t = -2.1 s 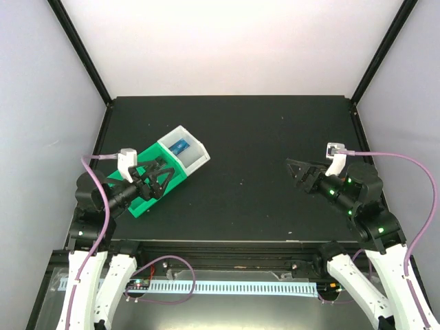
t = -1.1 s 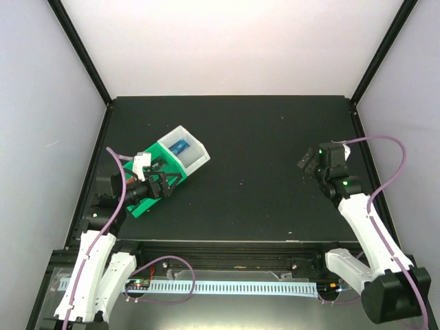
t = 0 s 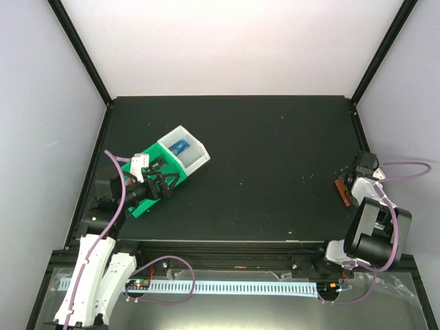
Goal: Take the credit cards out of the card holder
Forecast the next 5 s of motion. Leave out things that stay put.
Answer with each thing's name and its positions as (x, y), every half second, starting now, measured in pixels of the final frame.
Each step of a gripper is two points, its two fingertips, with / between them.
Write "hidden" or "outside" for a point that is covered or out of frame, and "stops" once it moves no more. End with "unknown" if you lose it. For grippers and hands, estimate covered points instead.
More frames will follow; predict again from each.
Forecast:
brown leather card holder: (349, 190) (343, 185) (327, 178) (309, 175) (310, 173) (309, 173) (290, 173) (264, 182) (251, 192) (248, 194) (248, 194)
right gripper: (337, 177)/(342, 169) (331, 173)/(339, 166) (313, 170)/(321, 162) (297, 171)/(303, 160) (315, 166)/(318, 161) (312, 168)/(314, 164) (290, 168)/(292, 164) (263, 179)/(262, 175) (253, 186)/(252, 182) (246, 196)/(244, 192) (245, 198)/(242, 194)

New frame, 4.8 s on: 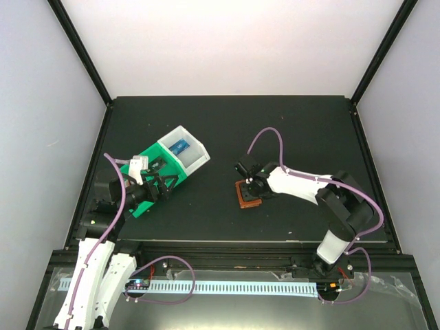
brown leather card holder: (248, 194) (248, 194) (248, 194) (249, 194) (249, 196) (247, 198) (248, 197) (247, 199) (233, 201) (221, 207) (212, 209)
left gripper: (176, 175)/(178, 178) (176, 175)/(178, 178) (176, 175)/(178, 178) (187, 180)/(187, 183) (197, 185)/(197, 188) (202, 187)/(202, 189) (201, 186)/(201, 189) (201, 190)/(201, 193) (208, 194)/(208, 197) (208, 199)/(208, 202) (206, 200)/(206, 204)
right gripper: (245, 200)/(243, 196) (244, 195)/(242, 191) (244, 196)/(242, 192) (244, 196)/(242, 192) (245, 198)/(243, 194) (245, 200)/(243, 197) (245, 199)/(243, 196) (246, 201)/(245, 198) (237, 196)/(237, 192) (230, 198)/(230, 194) (232, 204)/(232, 201)

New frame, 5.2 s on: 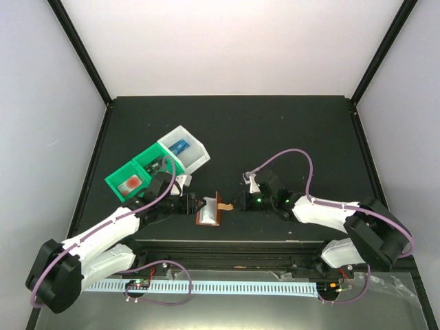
brown leather card holder: (210, 210) (221, 210) stops
left gripper: (206, 201)/(206, 204) (207, 204)/(207, 206) (208, 205)/(208, 208) (216, 201)/(216, 205) (219, 200)/(219, 204) (219, 200)/(219, 204) (220, 200)/(220, 203) (230, 199)/(230, 203) (239, 199)/(239, 202) (236, 198)/(235, 202) (222, 200)/(221, 203)
right gripper: (232, 206)/(232, 203) (246, 213)/(246, 210) (247, 212)/(247, 210) (247, 212)/(247, 210) (247, 212)/(247, 210) (247, 212)/(247, 210) (247, 212)/(247, 210) (242, 212)/(242, 209) (237, 212)/(237, 209) (233, 219)/(233, 217) (233, 217)/(233, 215)

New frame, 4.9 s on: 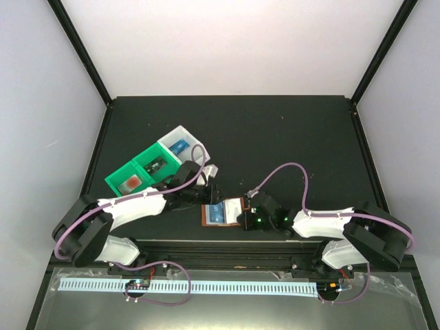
brown leather card holder: (223, 212) (221, 213) (224, 212) (225, 213) (227, 209) (229, 206) (231, 206) stops
blue VIP credit card: (216, 212) (215, 213) (217, 212) (219, 211) (221, 208) (223, 205) (224, 205) (225, 205) (228, 205) (230, 205) (235, 203)
left gripper: (224, 197)/(223, 201) (213, 208)/(212, 212) (214, 208)/(214, 212) (213, 208)/(213, 211) (214, 209)/(213, 212) (216, 207)/(216, 210) (217, 208)/(217, 211) stops
right gripper: (236, 220)/(236, 217) (221, 208)/(221, 205) (226, 213)/(226, 210) (226, 215)/(226, 212) (225, 211)/(225, 209) (229, 209)/(229, 206) (229, 208)/(229, 206) (230, 208)/(230, 205) (236, 209)/(236, 205) (234, 205)/(234, 202) (239, 203)/(239, 200)

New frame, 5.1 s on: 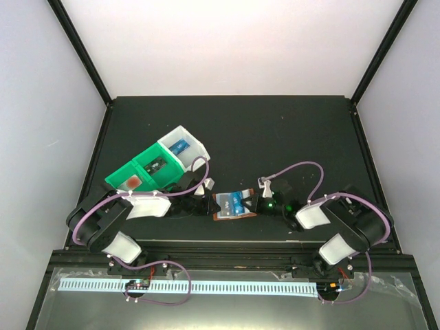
blue VIP credit card: (237, 203) (243, 201) (241, 194) (233, 185) (228, 184) (227, 189) (224, 204) (222, 214) (220, 214) (215, 199) (210, 183)
left gripper: (221, 208)/(220, 210) (222, 204)/(222, 207) (224, 195)/(223, 198) (223, 191)/(223, 194) (222, 189)/(222, 192) (220, 194)/(220, 196) (215, 206)/(215, 209) (210, 210)/(211, 215) (207, 199)/(210, 209) (201, 194)/(204, 203) (203, 192)/(203, 195)
right gripper: (241, 203)/(241, 200) (248, 200)/(248, 198) (247, 194)/(247, 191) (240, 186)/(240, 183) (235, 184)/(235, 181) (234, 187)/(235, 183) (235, 196)/(239, 186) (234, 203)/(239, 191) (230, 206)/(232, 200) (225, 194)/(225, 192) (222, 180)/(222, 178)

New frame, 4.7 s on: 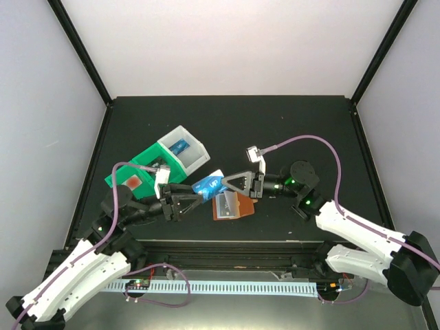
blue VIP credit card: (210, 186) (210, 182) (198, 171) (185, 161) (175, 152) (176, 149) (177, 147) stops
left gripper: (203, 196)/(203, 199) (203, 189)/(203, 192) (193, 178)/(193, 180) (182, 166)/(183, 169) (174, 156)/(175, 158) (175, 150)/(176, 152) (177, 144)/(176, 146) (177, 140)/(177, 143) (177, 140)/(177, 142) (178, 134)/(175, 140) (180, 127)/(182, 133)
right gripper: (222, 182)/(222, 179) (222, 179)/(222, 176) (224, 187)/(224, 185) (225, 196)/(225, 193) (227, 203)/(227, 201) (227, 202)/(227, 199) (227, 201)/(227, 198) (227, 200)/(227, 197) (228, 199)/(228, 196) (229, 199)/(229, 197) (231, 200)/(231, 197)

